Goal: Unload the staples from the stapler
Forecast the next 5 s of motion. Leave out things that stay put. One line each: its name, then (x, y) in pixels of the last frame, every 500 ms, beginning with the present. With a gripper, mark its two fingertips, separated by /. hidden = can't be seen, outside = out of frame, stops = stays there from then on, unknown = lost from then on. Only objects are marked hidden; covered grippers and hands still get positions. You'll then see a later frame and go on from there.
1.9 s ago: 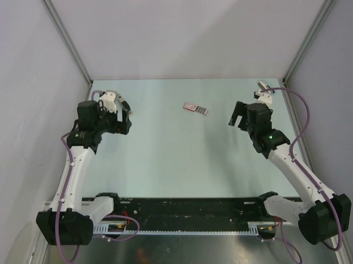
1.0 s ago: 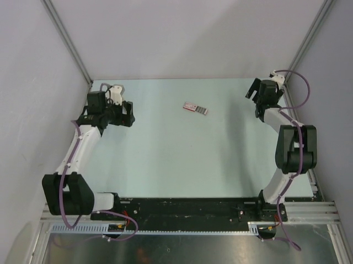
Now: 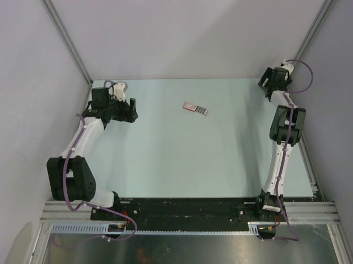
light blue and white stapler: (266, 87) (266, 87) (264, 88) (253, 93) (229, 112) (213, 136) (204, 148) (196, 158) (196, 158) (194, 159) (191, 160)
robot's left gripper: (121, 112)/(137, 116) (121, 113)/(137, 116) (121, 113)/(137, 116) (119, 110)/(135, 114) (114, 112)/(132, 117) (111, 116)/(129, 121) (120, 117)/(138, 125) (127, 119)/(144, 128) (128, 122)/(144, 132) (127, 123)/(143, 133) (130, 128)/(146, 139)
robot's right gripper: (265, 82)/(278, 88) (265, 80)/(279, 87) (263, 82)/(275, 89) (250, 86)/(262, 91) (227, 104)/(238, 106) (203, 133)/(215, 135) (192, 150)/(205, 153) (206, 166)/(218, 167) (201, 160)/(213, 160) (196, 164)/(203, 164) (182, 172)/(189, 172)

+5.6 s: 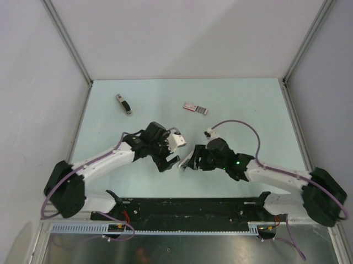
light blue and white stapler: (187, 161) (189, 162) (189, 162) (190, 161) (187, 156) (167, 143) (148, 131) (141, 127) (139, 128) (140, 133) (141, 142)
robot's left gripper: (164, 151)/(171, 167) (176, 151)/(182, 166) (178, 157)/(181, 168) (179, 161)/(180, 163) (178, 155)/(178, 155) (149, 126)/(149, 126) (134, 138)/(134, 138) (132, 138)/(132, 138) (132, 139)/(132, 139) (127, 143)/(127, 143) (122, 148)/(122, 148)
robot's right gripper: (187, 164)/(197, 164) (209, 160)/(219, 162) (212, 157)/(221, 161) (211, 157)/(220, 160) (207, 155)/(216, 159) (174, 147)/(185, 149) (142, 138)/(151, 135) (136, 139)/(144, 138) (136, 136)/(138, 136) (138, 145)/(140, 145) (139, 157)/(142, 155)

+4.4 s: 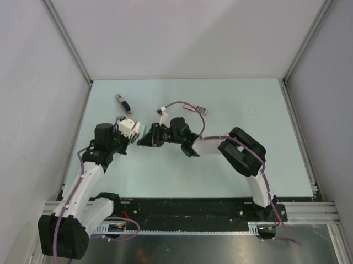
light blue and white stapler: (140, 132) (141, 142) (141, 145) (139, 140) (134, 153) (121, 161) stops
robot's left gripper: (128, 142)/(128, 142) (122, 148)/(122, 148) (120, 146)/(120, 146) (125, 137)/(134, 146) (105, 122)/(123, 127) (104, 123)/(122, 128) (110, 120)/(127, 122) (122, 110)/(137, 109) (122, 108)/(136, 103) (125, 109)/(135, 105) (128, 107)/(131, 106)
robot's right gripper: (138, 143)/(140, 143) (139, 156)/(142, 154) (140, 157)/(142, 155) (136, 149)/(139, 148) (135, 161)/(138, 160) (120, 168)/(129, 166) (135, 154)/(147, 151) (151, 152)/(163, 146) (168, 153)/(180, 147) (176, 148)/(186, 144) (177, 147)/(187, 144)

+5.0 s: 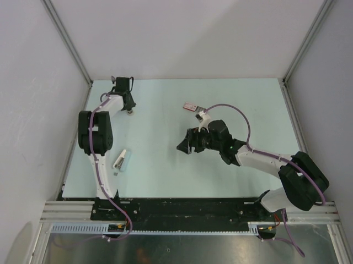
black and beige stapler: (126, 104) (156, 127) (162, 131) (162, 131) (162, 131) (163, 131) (163, 131) (159, 133) (156, 129) (156, 126) (158, 123)
robot's left gripper: (128, 108)/(132, 107) (156, 135)/(160, 135) (158, 140)/(172, 140) (138, 121)/(146, 120) (125, 129)/(126, 129) (118, 129)/(130, 129) (122, 131)/(133, 132) (141, 140)/(152, 143) (150, 146)/(159, 148) (154, 143)/(160, 144) (154, 141)/(156, 142)
robot's right gripper: (178, 147)/(187, 144) (183, 144)/(193, 141) (183, 144)/(195, 142) (167, 141)/(182, 135) (155, 133)/(171, 130) (158, 137)/(168, 135) (160, 136)/(165, 135) (159, 136)/(164, 137) (158, 130)/(162, 131) stops

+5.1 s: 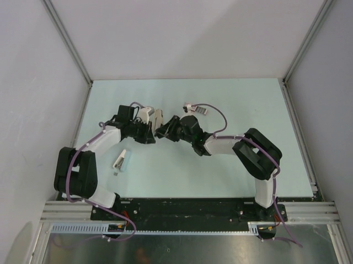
black and beige stapler: (158, 123) (158, 126) (167, 133) (175, 143) (179, 142) (178, 131) (166, 114) (163, 111) (155, 117) (151, 122) (150, 125)
robot's left gripper: (154, 141)/(155, 142) (146, 143)/(147, 144) (143, 140)/(144, 141) (147, 140)/(148, 141) (147, 137)/(148, 138) (156, 130)/(156, 131) (150, 128)/(158, 135) (125, 114)/(136, 118) (125, 117)/(136, 120) stops
robot's right gripper: (157, 130)/(160, 132) (161, 136)/(164, 137) (167, 147)/(170, 146) (178, 156)/(181, 155) (183, 159)/(186, 157) (176, 140)/(179, 139) (161, 125)/(163, 125) (162, 121)/(167, 121) (157, 128)/(161, 127) (151, 131)/(160, 129) (154, 122)/(166, 120)

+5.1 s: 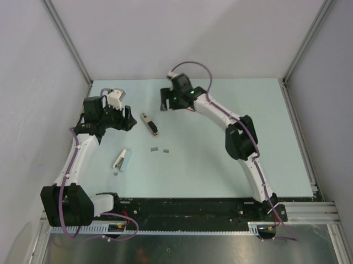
red and white staple box: (195, 108) (195, 108) (195, 108) (196, 111) (197, 120) (195, 134) (193, 148) (193, 156) (192, 160) stops
robot's left gripper: (125, 118)/(136, 121) (126, 120)/(136, 123) (126, 121)/(137, 124) (126, 121)/(137, 124) (125, 120)/(135, 123) (124, 121)/(135, 125) (124, 123)/(135, 126) (124, 123)/(135, 127) (130, 127)/(141, 134) (136, 127)/(147, 141) (151, 140)/(156, 154)
robot's right gripper: (163, 109)/(175, 108) (197, 93)/(210, 94) (193, 101)/(204, 101) (191, 104)/(203, 104) (193, 114)/(204, 114) (190, 130)/(201, 130) (188, 144)/(199, 143) (188, 151)/(199, 151) (191, 138)/(204, 140) (209, 142)/(222, 145) (212, 138)/(223, 142)

